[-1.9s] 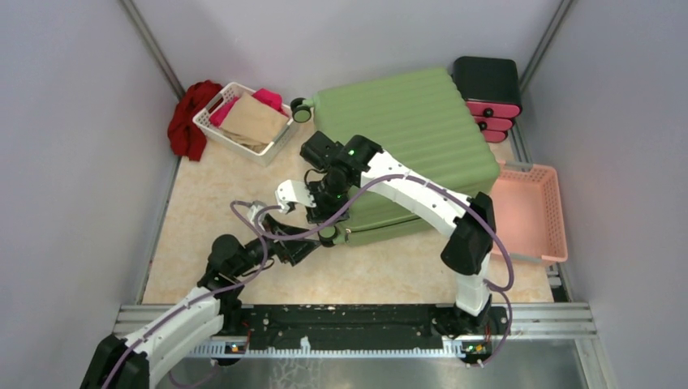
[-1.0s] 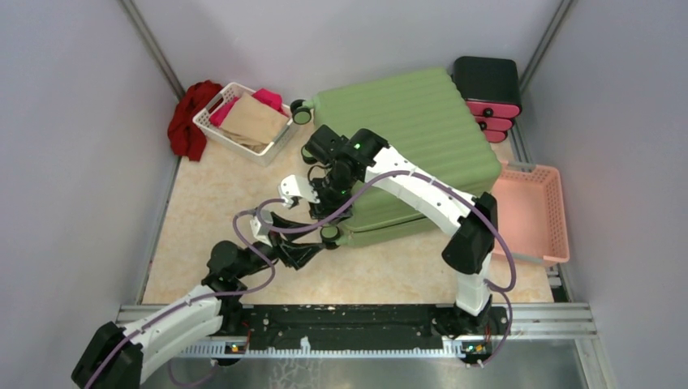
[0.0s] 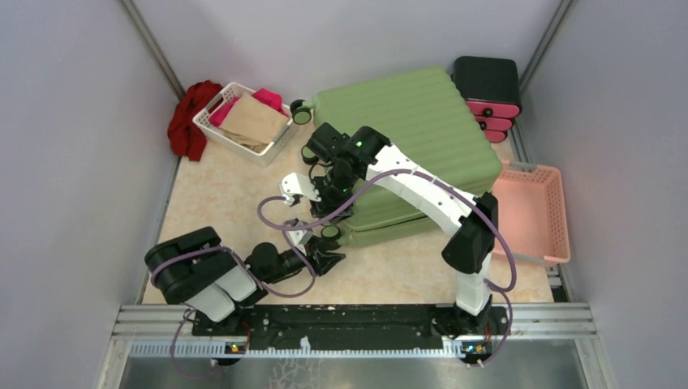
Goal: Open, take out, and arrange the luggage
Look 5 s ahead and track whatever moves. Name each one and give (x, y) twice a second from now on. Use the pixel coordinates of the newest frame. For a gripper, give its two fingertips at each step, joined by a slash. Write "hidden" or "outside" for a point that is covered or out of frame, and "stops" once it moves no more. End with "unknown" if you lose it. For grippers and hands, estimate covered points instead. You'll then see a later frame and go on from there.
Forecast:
robot's left gripper: (340, 245)/(347, 256) (341, 251)/(349, 261) (341, 248)/(350, 257) (351, 239)/(358, 244) (352, 238)/(356, 241) (352, 237)/(356, 240) (353, 237)/(356, 239) (355, 236)/(358, 237) (355, 235)/(355, 235) (343, 228)/(343, 228) (336, 221)/(336, 221)

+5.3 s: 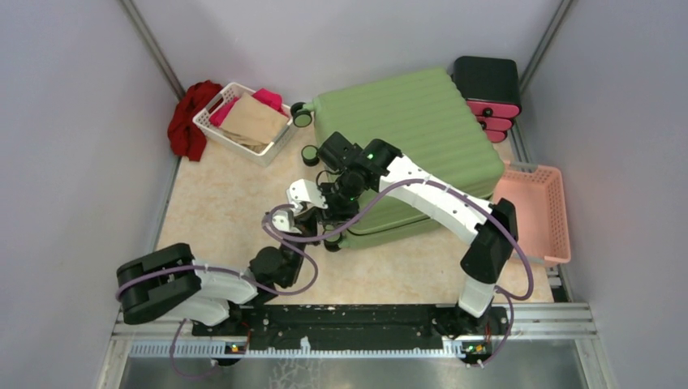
robot's left gripper: (318, 206)/(318, 206) (316, 214)/(322, 217) (328, 233)/(338, 246) (333, 220)/(342, 237) (340, 229)/(345, 242) (342, 227)/(346, 239) (344, 229)/(346, 237) (343, 226)/(346, 234) (346, 231)/(347, 235) (344, 233)/(345, 234) (342, 224)/(345, 229)

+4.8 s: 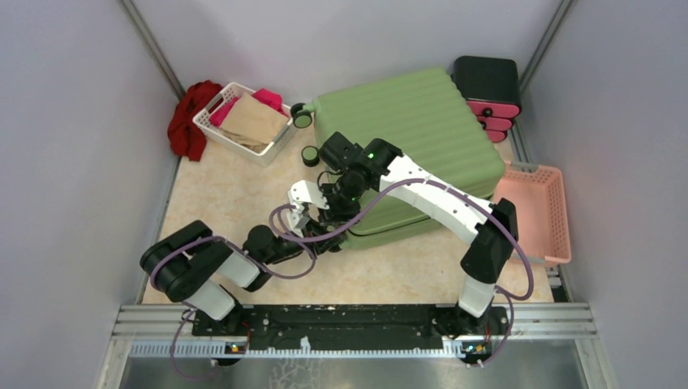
robot's left gripper: (344, 230)/(345, 234) (344, 224)/(348, 231) (341, 231)/(346, 239) (343, 232)/(350, 241) (341, 227)/(348, 235) (344, 229)/(346, 230) (343, 227)/(346, 230) (345, 228)/(345, 228) (341, 221)/(341, 221) (334, 210)/(334, 210) (322, 176)/(322, 176)

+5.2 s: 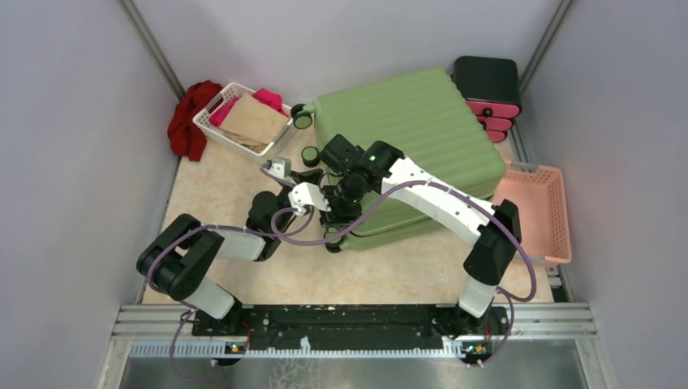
robot's left gripper: (322, 169)/(322, 169) (324, 199)/(331, 206) (327, 202)/(336, 213) (332, 202)/(340, 213) (331, 195)/(338, 204) (336, 201)/(336, 202) (336, 200)/(336, 200) (332, 191)/(332, 191) (325, 174)/(325, 174) (321, 162)/(321, 162) (315, 142)/(315, 142)

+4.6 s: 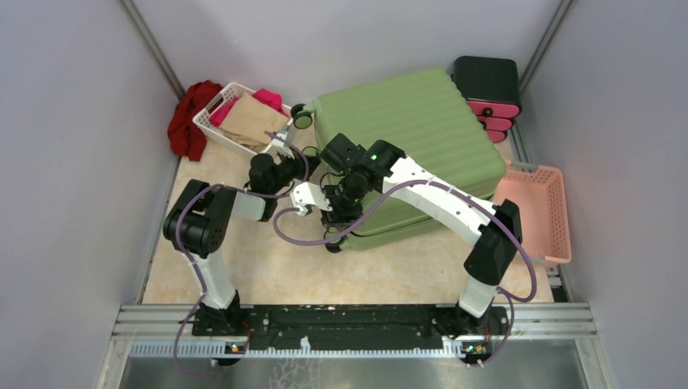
robot's left gripper: (320, 157)/(320, 157) (315, 138)/(315, 138) (315, 128)/(315, 128) (312, 126)/(315, 125) (285, 115)/(290, 114) (284, 160)/(295, 165) (277, 194)/(287, 209) (319, 202)/(327, 227) (331, 197)/(343, 224) (341, 211)/(345, 223) (325, 181)/(331, 193)
robot's right gripper: (339, 229)/(333, 215) (339, 229)/(333, 215) (337, 225)/(332, 210) (338, 225)/(332, 210) (339, 226)/(334, 212) (339, 227)/(333, 212) (346, 242)/(332, 207) (404, 223)/(405, 186) (409, 234)/(415, 200) stops

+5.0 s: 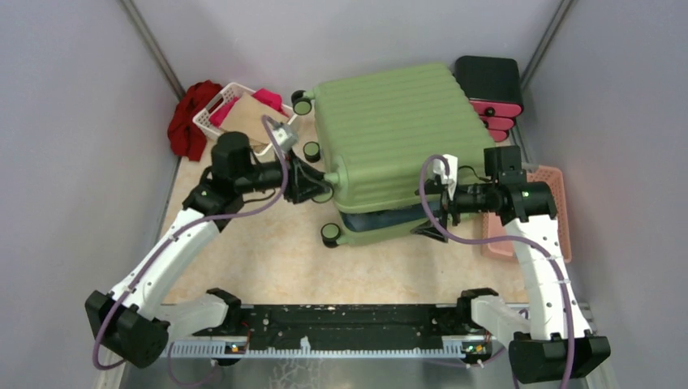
green hard-shell suitcase: (403, 153) (402, 146) (398, 132) (394, 120) (390, 119) (387, 118) (386, 117) (384, 117) (383, 117) (382, 117) (376, 117)
robot's left gripper: (322, 174)/(328, 186) (308, 107)/(316, 114) (291, 59)/(298, 61) (279, 29)/(286, 27) (272, 10)/(280, 7) (264, 3)/outside (248, 7)/outside (228, 26)/(244, 18) (252, 132)/(266, 129) (268, 187)/(279, 181) (273, 198)/(283, 190)
robot's right gripper: (411, 229)/(416, 194) (420, 206)/(431, 168) (436, 151)/(464, 123) (429, 167)/(455, 147) (424, 183)/(448, 166) (422, 183)/(446, 166) (425, 184)/(449, 168) (434, 182)/(459, 167) (456, 168)/(483, 161) (471, 169)/(476, 168) (460, 174)/(463, 174)

